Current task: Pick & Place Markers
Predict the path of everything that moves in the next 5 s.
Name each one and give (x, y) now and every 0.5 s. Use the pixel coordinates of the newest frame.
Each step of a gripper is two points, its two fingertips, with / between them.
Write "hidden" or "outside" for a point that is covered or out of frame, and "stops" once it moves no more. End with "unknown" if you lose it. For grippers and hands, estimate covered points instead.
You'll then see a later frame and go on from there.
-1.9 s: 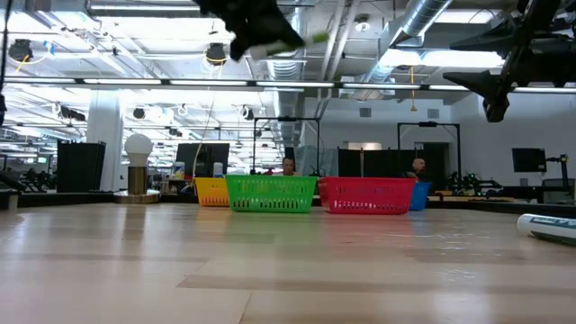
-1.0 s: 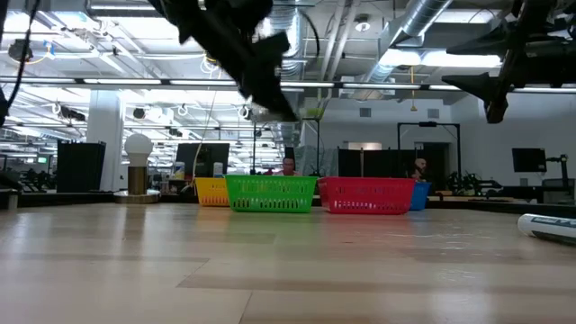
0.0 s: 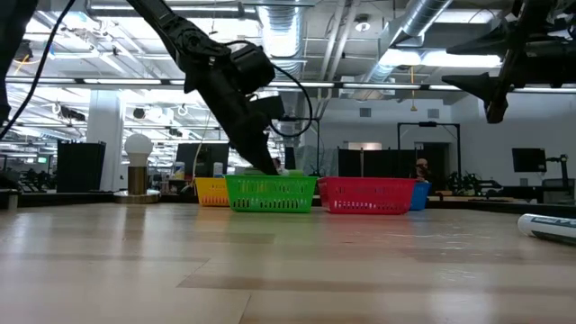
white marker with dark green cap: (560, 229) (560, 229) (560, 229) (560, 229) (560, 229) (560, 229) (560, 229) (560, 229) (560, 229) (526, 235) (465, 233)
robot's left gripper: (273, 177)/(274, 177) (273, 189)/(274, 190) (278, 154)/(282, 153) (255, 35)/(259, 20) (211, 75)/(213, 62) (205, 96)/(204, 87) (197, 68)/(192, 55) (170, 52)/(159, 36) (170, 50)/(158, 33) (175, 32)/(163, 14) outside
robot's right gripper: (445, 56)/(441, 79) (445, 56)/(441, 79) (446, 46)/(441, 70) outside (561, 40)/(537, 57) outside outside outside outside outside (563, 96)/(552, 101)

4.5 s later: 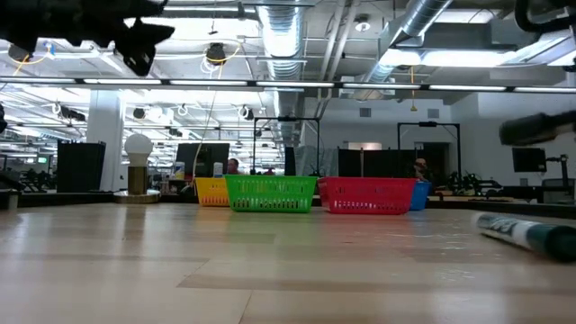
teal marker: hidden hidden (330, 4) (257, 6) (234, 14) (234, 14) (235, 14) (236, 15) (239, 31) (245, 70) (257, 114)
white marker with dark green cap: (526, 235) (465, 233) (408, 231) (366, 229) (355, 228) (368, 229) (401, 230) (407, 231) (381, 230) (373, 230) (380, 230)
robot's left gripper: (175, 32)/(163, 14) outside outside (214, 18)/outside (224, 18)/outside (244, 17)/outside (244, 13)/outside (243, 6)/outside (246, 17)/(246, 10) (247, 53)/(249, 49) (277, 99)/(279, 96)
robot's right gripper: outside (563, 96)/(552, 101) outside (251, 9)/(250, 16) (239, 24)/(240, 31) (238, 21)/(239, 27) (238, 21)/(239, 28) (244, 14)/(243, 24) (316, 78)/(312, 98) (332, 76)/(327, 87) (353, 66)/(350, 76)

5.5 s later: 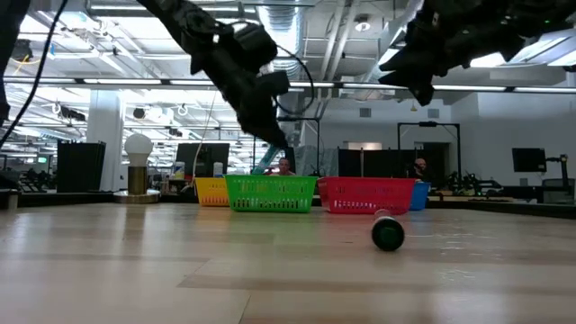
robot's left gripper: (285, 148)/(286, 147) (276, 167)/(276, 166) (278, 171)/(278, 170) (282, 170)/(282, 170) (303, 89)/(306, 73) (371, 66)/(390, 29) (361, 70)/(385, 35) (245, 40)/(257, 13) (219, 53)/(227, 28) (223, 44)/(229, 18) (224, 41)/(231, 15)
robot's right gripper: (378, 70)/(377, 79) (389, 61)/(389, 70) (389, 62)/(389, 71) (389, 58)/(389, 68) (389, 57)/(389, 66) (400, 49)/(396, 60) (418, 29)/(410, 42) (449, 31)/(432, 40) (434, 72)/(413, 74) (431, 148)/(405, 146) (417, 202)/(394, 196)

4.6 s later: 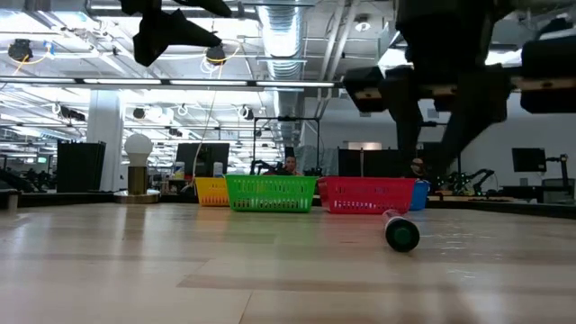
white marker with dark green cap: (400, 231) (383, 230) (374, 219) (366, 209) (353, 173) (320, 39) (301, 5) (291, 0) (289, 0) (283, 4) (275, 11)
robot's left gripper: (223, 43)/(230, 17) (224, 41)/(231, 15) (225, 40)/(231, 14) (225, 39)/(232, 13) (226, 38)/(232, 11) (238, 11)/outside outside outside outside outside outside
robot's right gripper: (433, 165)/(407, 162) (416, 193)/(393, 187) (396, 212)/(373, 204) (410, 244)/(392, 240) (386, 191)/(379, 190) (329, 47)/(326, 52) outside outside outside outside/(278, 0) (299, 2)/(294, 32)

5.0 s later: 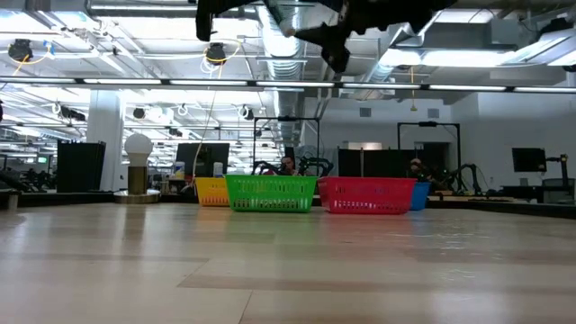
white marker with dark green cap: (275, 11) (273, 63) (272, 113) (271, 154) (271, 164) hidden hidden hidden hidden hidden hidden
robot's left gripper: outside (263, 42)/(265, 37) (283, 102)/(285, 100) (288, 136)/(288, 136) (281, 156)/(281, 156) (282, 172)/(281, 172) (285, 146)/(284, 147) (251, 48)/(252, 40) (175, 44)/(174, 35) (157, 74)/(155, 65) (146, 80)/(141, 71)
robot's right gripper: (299, 2)/(294, 32) (353, 41)/(347, 61) (389, 18)/(383, 36) (398, 20)/(393, 37) (397, 18)/(392, 36) (397, 17)/(393, 36) (396, 16)/(392, 34) (416, 16)/(411, 34) (442, 33)/(437, 52) (450, 78)/(448, 95) (447, 93)/(445, 110)

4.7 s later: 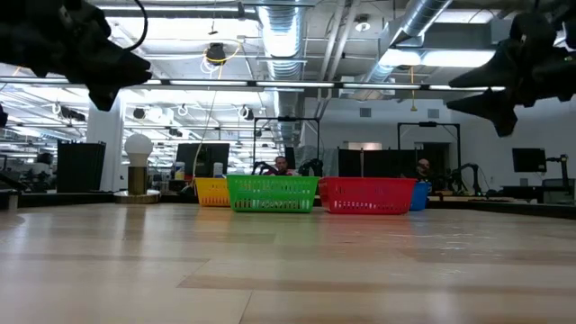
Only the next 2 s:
robot's left gripper: (153, 77)/(150, 68) (144, 82)/(138, 74) (141, 80)/(134, 72) stops

